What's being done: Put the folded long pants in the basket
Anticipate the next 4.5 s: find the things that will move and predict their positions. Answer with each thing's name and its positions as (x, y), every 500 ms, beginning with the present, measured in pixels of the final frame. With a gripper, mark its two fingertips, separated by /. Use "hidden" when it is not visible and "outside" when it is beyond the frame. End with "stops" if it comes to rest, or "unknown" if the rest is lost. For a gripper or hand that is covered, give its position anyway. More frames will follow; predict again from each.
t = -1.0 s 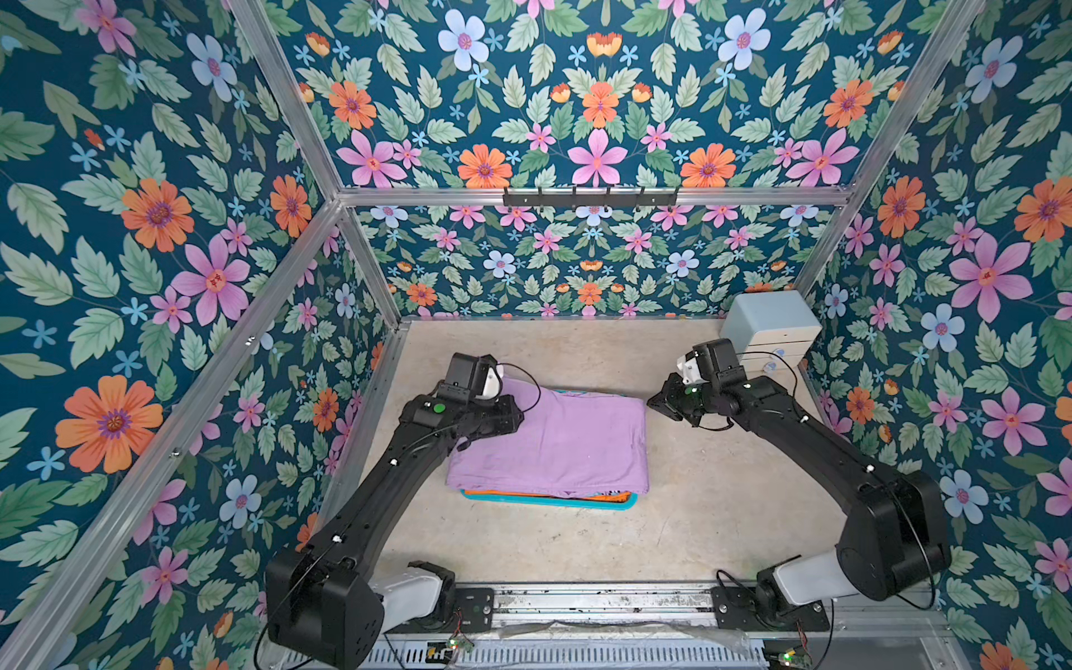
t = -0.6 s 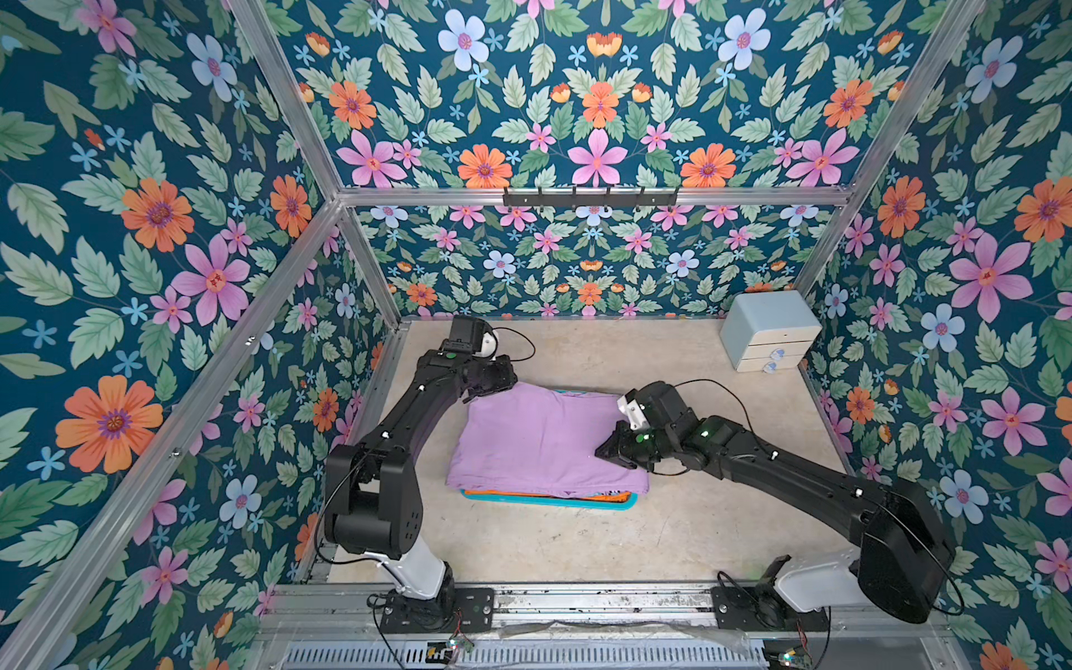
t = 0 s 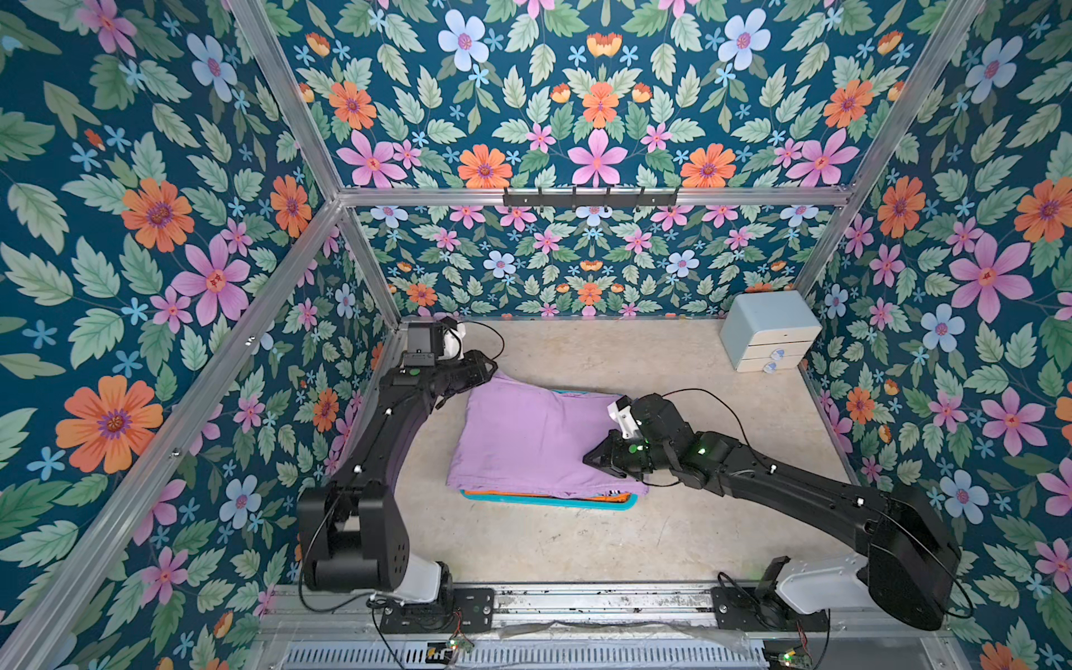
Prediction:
folded purple pants: (549, 439) (549, 438) (549, 437) (562, 439) (612, 444) stops
teal basket: (551, 451) (551, 451) (551, 451) (564, 452) (615, 456) stops
left gripper: (494, 374)/(496, 367) (480, 399)/(479, 388) (468, 422)/(465, 410) (476, 438)/(475, 427) (520, 435)/(520, 425) (501, 416)/(497, 405) (463, 410)/(474, 397) (399, 438)/(461, 420) (408, 429)/(467, 417) (410, 422)/(469, 412)
right gripper: (583, 457)/(588, 462) (575, 454)/(580, 460) (595, 450)/(600, 458) (698, 443)/(705, 455) (711, 445)/(717, 459) (725, 431)/(737, 449) (739, 431)/(763, 449) (746, 449)/(793, 464) (739, 423)/(788, 440) (734, 415)/(781, 432)

